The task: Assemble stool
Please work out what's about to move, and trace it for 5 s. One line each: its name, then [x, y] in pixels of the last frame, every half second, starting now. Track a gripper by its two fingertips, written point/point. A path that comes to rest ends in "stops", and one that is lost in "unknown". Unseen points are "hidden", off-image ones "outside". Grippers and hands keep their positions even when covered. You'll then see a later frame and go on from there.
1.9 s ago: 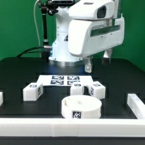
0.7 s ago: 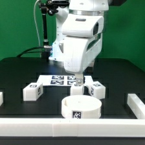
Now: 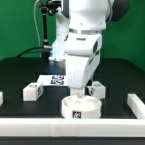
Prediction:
round white stool seat: [81, 107] [81, 107] [79, 107] [77, 107] [77, 108] [93, 110] [103, 111] [109, 112] [116, 112] [117, 112] [117, 112]
gripper: [82, 96]/[87, 86] [81, 101]/[86, 91] [78, 105]/[84, 94] [80, 100]/[81, 99] [81, 100]/[81, 99] [95, 102]/[95, 102] [117, 106]/[117, 105] [119, 106]/[119, 106] [119, 104]/[123, 94] [113, 89]/[123, 82] [111, 89]/[122, 82]

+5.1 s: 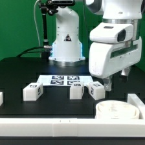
white stool leg with tags: [96, 90] [96, 90] [96, 90] [96, 90] [96, 90] [96, 90] [96, 90] [96, 90] [97, 84] [99, 70] [103, 73]
gripper: [109, 89]/[122, 83] [94, 88]/[115, 85] [90, 89]/[113, 87] [92, 84]/[114, 81] [86, 84]/[108, 82] [88, 87]/[109, 84] [89, 93]/[110, 89] [90, 95]/[107, 92] [93, 94]/[103, 92] [95, 73]/[106, 71] [97, 79]/[108, 77]

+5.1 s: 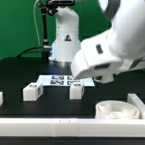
white stool leg with tags: [104, 74] [108, 73] [109, 75] [107, 78] [109, 81] [111, 85] [116, 87] [120, 92] [120, 94] [119, 95] [118, 96]
gripper: [99, 78]/[110, 76] [104, 76]/[116, 73] [103, 74]/[116, 72] [99, 75]/[113, 73] [97, 71]/[112, 70] [102, 77]/[117, 75] [107, 80]/[123, 78] [112, 86]/[127, 84] [113, 87]/[128, 86] [110, 91]/[125, 90] [108, 91]/[123, 90]

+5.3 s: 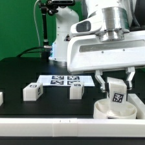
white stool leg with tags: [117, 97] [115, 97] [114, 97] [113, 98] stops
gripper: [109, 91]/[124, 89] [105, 91]/[120, 90] [106, 91]/[121, 90] [102, 89]/[131, 86] [97, 79]/[129, 76] [98, 76]/[130, 73] [95, 78]/[126, 76] [101, 78]/[131, 73] [103, 76]/[131, 72] [111, 78]/[122, 73] [116, 83]/[115, 77]

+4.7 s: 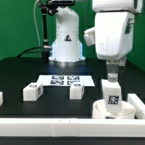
round white stool seat: [114, 111] [114, 111] [114, 111] [115, 112] [115, 112] [115, 111] [117, 111] [117, 110] [118, 111] [118, 112] [118, 113]
white stool leg with tags: [112, 98] [112, 98] [112, 98] [112, 98] [112, 98] [112, 97] [117, 96] [121, 96] [128, 97] [134, 97] [136, 98]
gripper: [114, 80]/[119, 74] [119, 88]/[116, 82] [122, 96]/[118, 87] [120, 93]/[118, 89] [116, 93]/[118, 89] [112, 95]/[122, 92] [113, 94]/[127, 93] [113, 95]/[129, 95] [117, 95]/[132, 96] [125, 95]/[136, 98] [126, 94]/[137, 98]

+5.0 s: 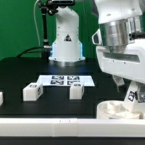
gripper: [126, 94]/[137, 98] [127, 77]/outside [124, 79]/outside [124, 78]/outside [125, 80]/outside [135, 78]/outside [139, 80]/[139, 77] [142, 80]/[130, 77] [143, 85]/[125, 81] outside/[129, 87] [144, 90]/[133, 87]

